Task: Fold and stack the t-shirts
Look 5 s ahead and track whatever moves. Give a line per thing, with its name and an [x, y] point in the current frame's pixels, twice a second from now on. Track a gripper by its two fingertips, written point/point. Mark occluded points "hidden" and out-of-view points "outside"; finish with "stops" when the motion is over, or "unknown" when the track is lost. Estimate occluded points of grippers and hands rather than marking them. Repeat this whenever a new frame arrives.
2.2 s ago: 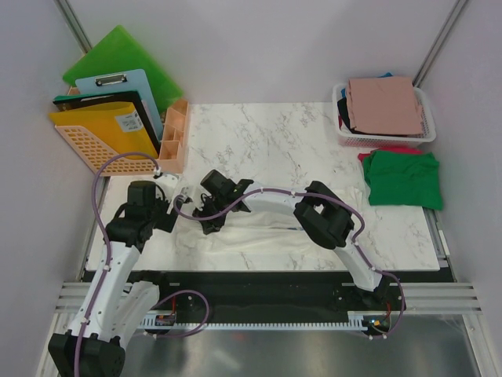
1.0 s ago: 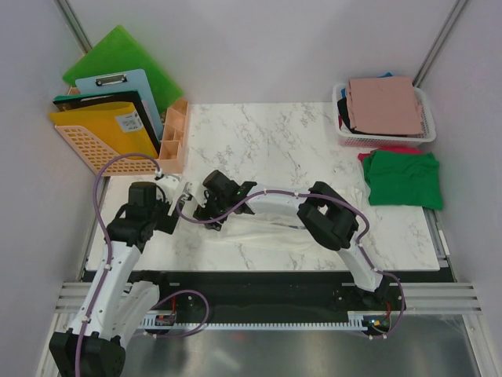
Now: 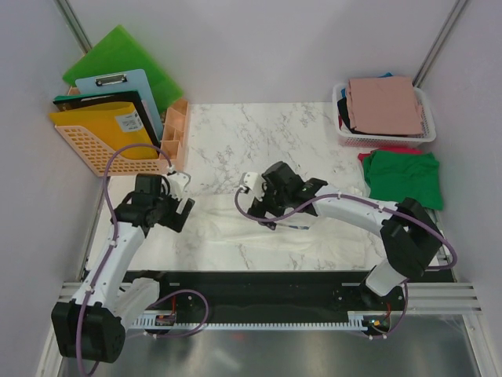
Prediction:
white t-shirt: [287, 224] [287, 224] [287, 224] [283, 224] [277, 223] [267, 223] [252, 222] [248, 222] stops
robot's left gripper: [160, 208]/[183, 221] [175, 201]/[196, 215] [181, 198]/[200, 213] [179, 213]/[197, 228] [150, 221]/[171, 234] [145, 226]/[167, 240] [126, 223]/[149, 234] [126, 228]/[149, 239] [126, 226]/[149, 237] [132, 203]/[156, 216] [105, 186]/[136, 194]
robot's right gripper: [259, 223]/[267, 199] [285, 228]/[296, 206] [284, 224]/[296, 204] [284, 224]/[296, 205] [281, 223]/[294, 203] [281, 223]/[293, 203] [281, 222]/[294, 203] [282, 221]/[295, 202] [284, 169]/[303, 143] [297, 174]/[318, 149] [290, 214]/[302, 190]

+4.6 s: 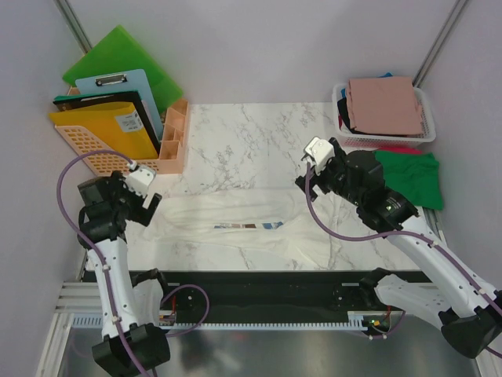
white t-shirt: [247, 222] [247, 222] [247, 222] [247, 222] [247, 222] [247, 222] [247, 222] [248, 222] [256, 224] [260, 220] [260, 220]
robot's left gripper: [128, 192]/[153, 207] [103, 185]/[134, 191] [101, 187]/[133, 190] [104, 190]/[135, 194] [109, 193]/[139, 197] [118, 199]/[146, 204] [119, 198]/[146, 203] [118, 197]/[145, 202] [117, 197]/[145, 202] [117, 197]/[145, 203] [120, 200]/[147, 206]
robot's right gripper: [297, 178]/[317, 153] [289, 219]/[300, 196] [294, 229]/[301, 213] [300, 219]/[302, 215] [312, 219]/[321, 200] [331, 239]/[334, 223] [329, 262]/[327, 240] [323, 259]/[322, 245] [338, 252]/[338, 251] [338, 243]/[339, 220] [318, 225]/[325, 198]

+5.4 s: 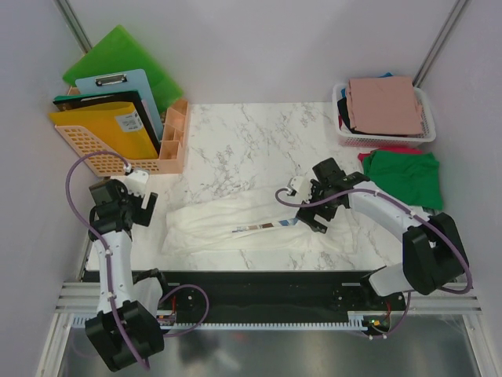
white t-shirt: [260, 220] [260, 219] [256, 208] [255, 201] [256, 201] [256, 200] [248, 186] [240, 191] [238, 194] [238, 197] [235, 199]
robot's left gripper: [119, 203]/[147, 211] [120, 204]/[147, 213] [122, 207]/[148, 216] [165, 216]/[181, 233] [176, 216]/[193, 233] [183, 221]/[198, 239] [189, 222]/[203, 242] [218, 228]/[224, 251] [217, 227]/[224, 251] [207, 233]/[214, 258] [197, 228]/[208, 251]
robot's right gripper: [313, 229]/[322, 207] [313, 221]/[323, 201] [295, 188]/[306, 170] [295, 189]/[306, 171] [296, 190]/[307, 172] [296, 189]/[307, 172] [280, 167]/[291, 151] [256, 166]/[265, 147] [249, 168]/[258, 148] [264, 163]/[275, 142] [285, 155]/[301, 134]

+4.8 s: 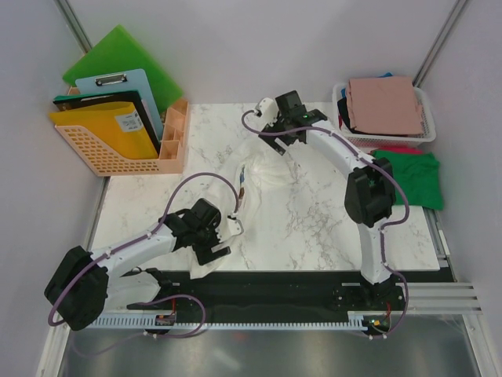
white t-shirt: [238, 198] [232, 201] [231, 201] [231, 201] [231, 201] [230, 198] [230, 190] [235, 177] [238, 173] [240, 170] [240, 170]
robot's left gripper: [204, 233]/[212, 258] [172, 191]/[194, 209] [109, 179]/[141, 179] [94, 190]/[125, 189] [82, 198]/[114, 193] [86, 205]/[118, 201] [88, 204]/[120, 201] [91, 204]/[123, 202] [99, 208]/[129, 207] [145, 190]/[170, 204] [197, 207]/[211, 225]
robot's right gripper: [277, 148]/[292, 128] [297, 183]/[314, 162] [297, 197]/[313, 178] [290, 169]/[309, 153] [268, 162]/[284, 147] [262, 182]/[277, 166] [268, 161]/[283, 146] [275, 145]/[291, 131] [284, 173]/[302, 156] [290, 206]/[305, 186] [329, 185]/[352, 170]

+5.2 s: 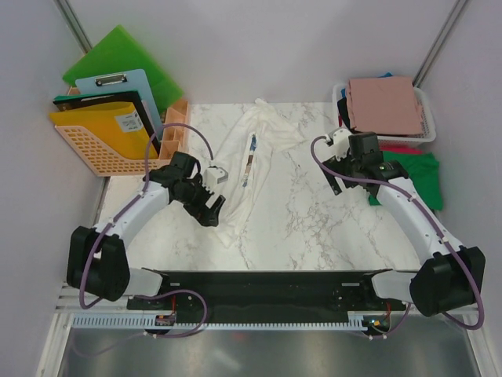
white t-shirt: [240, 170] [240, 170] [244, 174] [251, 181] [258, 188] [258, 188] [258, 188] [257, 188] [258, 187] [262, 182] [264, 179]
robot's left gripper: [202, 208]/[217, 224] [211, 209]/[226, 225] [229, 218]/[240, 240] [261, 227]/[265, 252] [265, 202]/[272, 228] [147, 146]/[176, 157] [140, 180]/[167, 190] [138, 191]/[166, 200] [141, 195]/[169, 204] [141, 201]/[168, 210] [141, 201]/[168, 211]
robot's right gripper: [333, 184]/[357, 169] [338, 190]/[362, 176] [344, 188]/[369, 176] [348, 185]/[373, 174] [351, 186]/[375, 174] [334, 194]/[354, 182] [276, 140]/[293, 129] [266, 159]/[280, 151] [274, 154]/[274, 154] [277, 142]/[277, 141] [276, 147]/[291, 138]

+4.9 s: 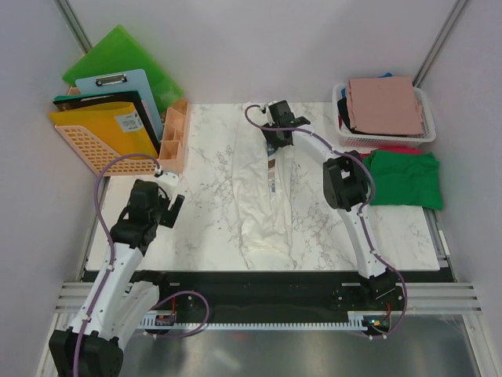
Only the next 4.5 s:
robot's right gripper: [275, 147]/[289, 138] [284, 140]/[300, 132] [281, 158]/[286, 156] [273, 175]/[277, 173] [275, 177]/[280, 174] [275, 176]/[275, 176] [257, 179]/[257, 179] [258, 177]/[271, 165] [295, 142]/[316, 134] [292, 137]/[305, 133]

